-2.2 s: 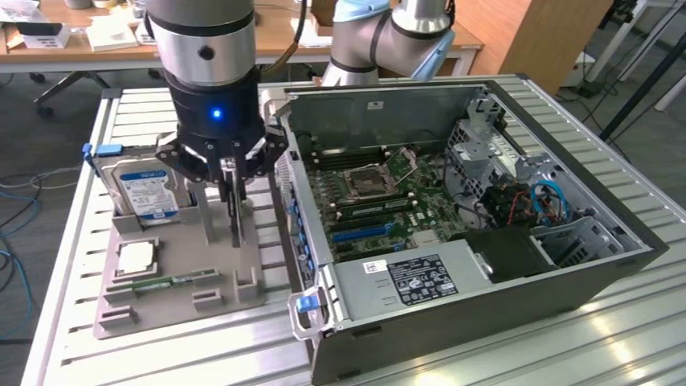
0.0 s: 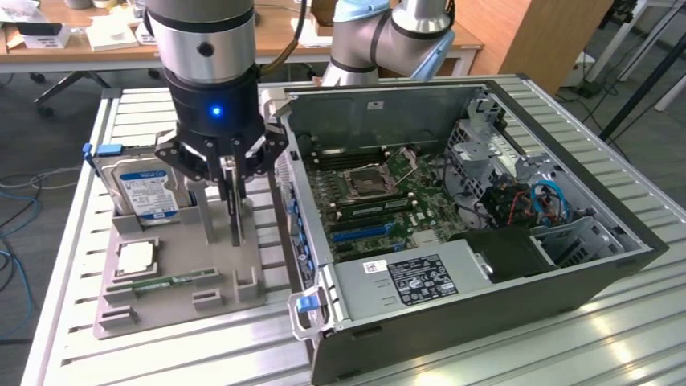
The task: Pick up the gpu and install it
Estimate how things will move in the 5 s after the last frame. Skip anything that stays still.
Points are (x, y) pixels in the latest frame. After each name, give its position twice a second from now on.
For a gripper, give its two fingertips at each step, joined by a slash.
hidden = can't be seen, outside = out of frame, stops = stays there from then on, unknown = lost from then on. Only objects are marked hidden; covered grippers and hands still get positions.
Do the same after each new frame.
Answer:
graphics card: (234, 205) (233, 202) (233, 199) (232, 196) (232, 193) (231, 188) (230, 183) (230, 179) (229, 174) (228, 169) (228, 164)
gripper: (241, 196)/(227, 198) (241, 194)/(227, 196) (240, 192)/(226, 193) (240, 188)/(226, 190) (239, 185)/(225, 186) (239, 180)/(224, 182) (238, 176)/(224, 178) (238, 172)/(223, 174) (237, 168)/(222, 169) (236, 164)/(221, 165) (236, 161)/(221, 162)

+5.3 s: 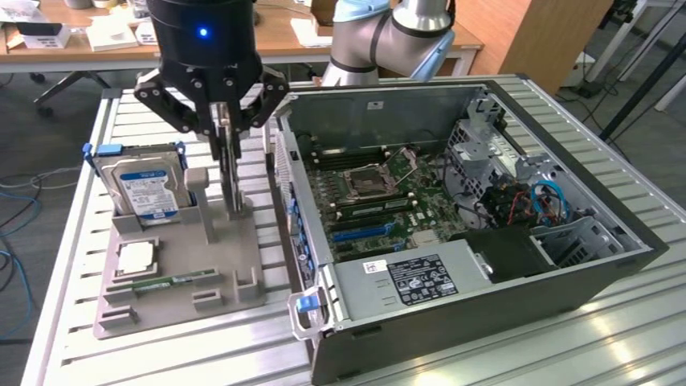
graphics card: (227, 161) (226, 155) (225, 148) (225, 146) (224, 144) (223, 141) (223, 137) (221, 134) (231, 132) (249, 131) (267, 130)
gripper: (236, 158)/(220, 159) (235, 154)/(219, 155) (234, 150)/(218, 151) (233, 144)/(217, 145) (233, 143)/(217, 145) (233, 142)/(217, 143) (233, 136)/(216, 137) (232, 133)/(216, 135) (236, 133)/(219, 134) (250, 132)/(234, 133) (270, 130)/(255, 131)

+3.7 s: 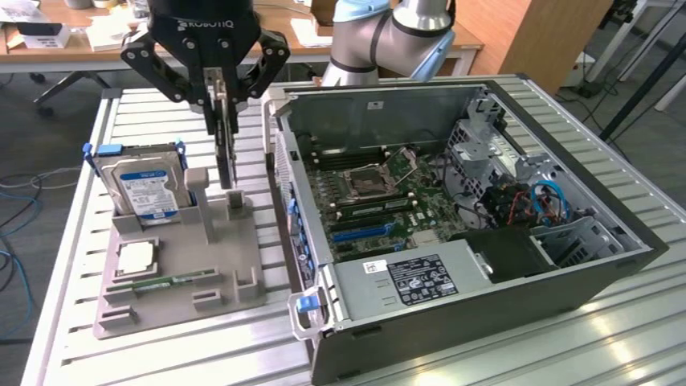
graphics card: (221, 133) (238, 132) (256, 131) (274, 130) (293, 129) (312, 127) (332, 126) (352, 125) (368, 123) (383, 121) (398, 119)
gripper: (232, 133)/(216, 135) (240, 133)/(224, 134) (258, 131)/(242, 132) (279, 129)/(263, 130) (299, 127)/(284, 128) (318, 125)/(304, 126) (337, 123)/(323, 124) (356, 122)/(342, 122) (374, 120)/(360, 120) (391, 118)/(378, 118) (405, 116)/(392, 117)

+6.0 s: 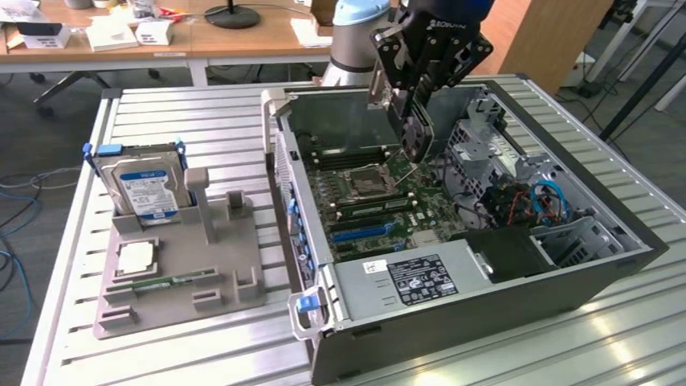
gripper: (412, 115)/(400, 116) (412, 115)/(400, 116) (412, 115)/(400, 116) (418, 115)/(406, 116) (422, 115)/(410, 116) (423, 115)/(411, 116) (422, 117)/(411, 118) stops

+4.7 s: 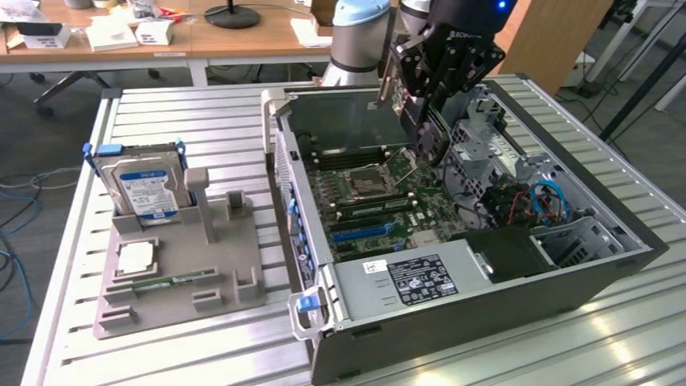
graphics card: (419, 121) (419, 121) (419, 121) (417, 121) (415, 120) (412, 119) (410, 119) (408, 120) (406, 120) stops

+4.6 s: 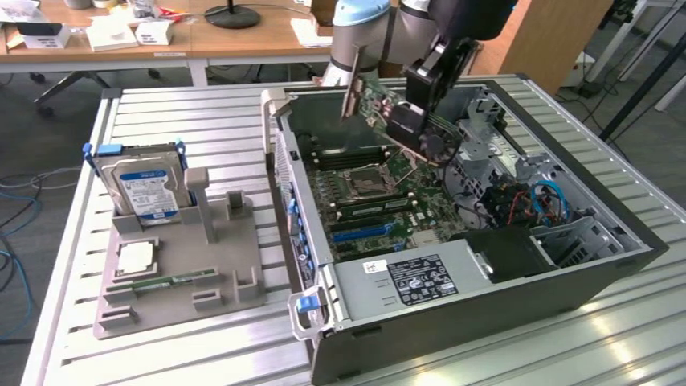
graphics card: (404, 121) (402, 123) (400, 124) (398, 125) (396, 127) (396, 129) (396, 131) (396, 134) (396, 136) stops
gripper: (418, 124)/(412, 130) (417, 125)/(412, 131) (416, 126)/(412, 133) (415, 127)/(412, 134) (414, 128)/(413, 136) (414, 129)/(413, 137) (413, 131)/(414, 139) (413, 132)/(415, 140) stops

